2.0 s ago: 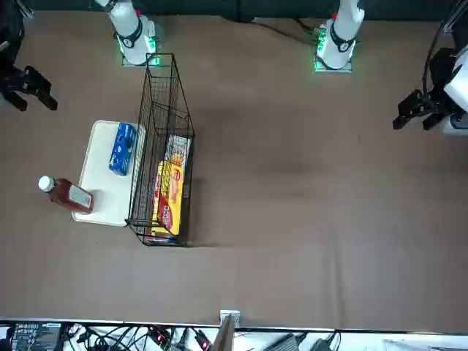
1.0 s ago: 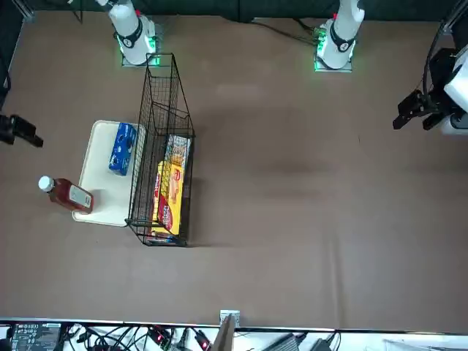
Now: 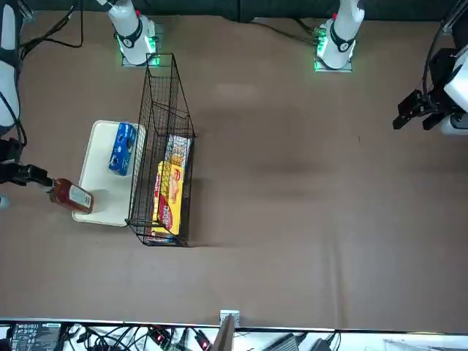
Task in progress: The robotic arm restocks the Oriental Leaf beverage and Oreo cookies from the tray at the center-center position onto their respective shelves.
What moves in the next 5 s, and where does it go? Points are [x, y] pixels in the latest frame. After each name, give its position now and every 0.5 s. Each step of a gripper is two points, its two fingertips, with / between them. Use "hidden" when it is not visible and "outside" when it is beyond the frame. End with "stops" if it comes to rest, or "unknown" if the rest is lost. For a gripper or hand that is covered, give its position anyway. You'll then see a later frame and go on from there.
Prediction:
red tea bottle with white cap: [68, 195] [68, 195] [68, 195] [68, 195] [69, 193] [69, 192] [67, 184] [80, 169] [90, 156] [93, 145] [88, 129]
left gripper: [53, 184]/[31, 184] [58, 186]/[39, 187] [61, 186]/[45, 189] [64, 186]/[51, 189] [64, 184]/[53, 188] [64, 182]/[55, 187] [60, 175]/[53, 179] [68, 158]/[61, 165] [72, 144]/[66, 152] [71, 131]/[66, 140] [63, 112]/[58, 123]

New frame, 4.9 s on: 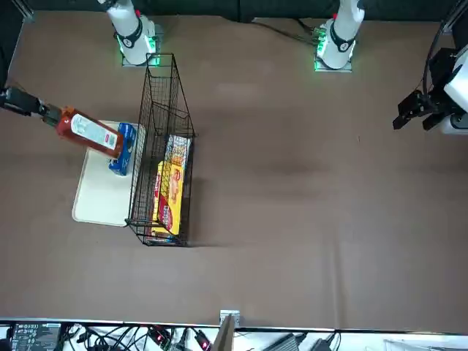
red tea bottle with white cap: [86, 132] [102, 118] [116, 117] [127, 116] [134, 119] [142, 125] [149, 131] [153, 134] [158, 136] stops
left gripper: [61, 113]/[56, 124] [78, 102]/[72, 114] [93, 102]/[88, 114] [105, 103]/[101, 114] [114, 106]/[110, 117] [122, 112]/[118, 123] [130, 117]/[125, 128] [135, 120]/[131, 131] [141, 122]/[137, 133] [143, 123]/[138, 134] [138, 124]/[127, 135]

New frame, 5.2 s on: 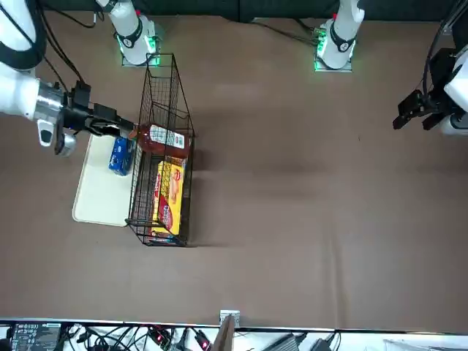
blue Oreo cookie box: [123, 148] [123, 148] [123, 148] [123, 148] [123, 148] [123, 148] [123, 148] [123, 148] [123, 148] [123, 148] [114, 142]
left gripper: [135, 126]/[121, 136] [107, 123]/[94, 133] [87, 125]/[70, 130] [93, 135]/[75, 137] [107, 140]/[90, 139] [121, 146]/[103, 143] [130, 148]/[112, 146] [132, 148]/[114, 146] [133, 148]/[114, 146] [133, 149]/[116, 146] [124, 143]/[107, 140]

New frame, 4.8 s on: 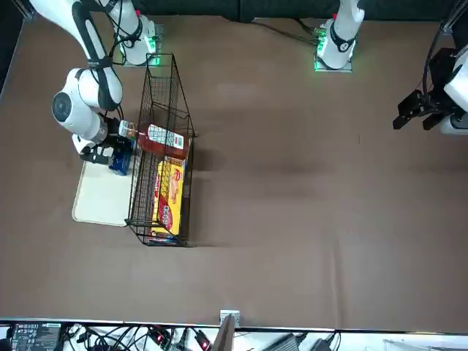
blue Oreo cookie box: [123, 148] [95, 130] [68, 111] [47, 97] [73, 95] [98, 92] [127, 99] [142, 108] [147, 117] [151, 123] [152, 124]
left gripper: [132, 149]/[117, 146] [107, 132]/[87, 127] [82, 114]/[58, 108] [64, 101]/[34, 93] [89, 98]/[62, 90] [114, 94]/[87, 87] [142, 101]/[117, 95] [155, 110]/[132, 104] [159, 114]/[137, 112] [157, 113]/[135, 116] [136, 110]/[110, 114]

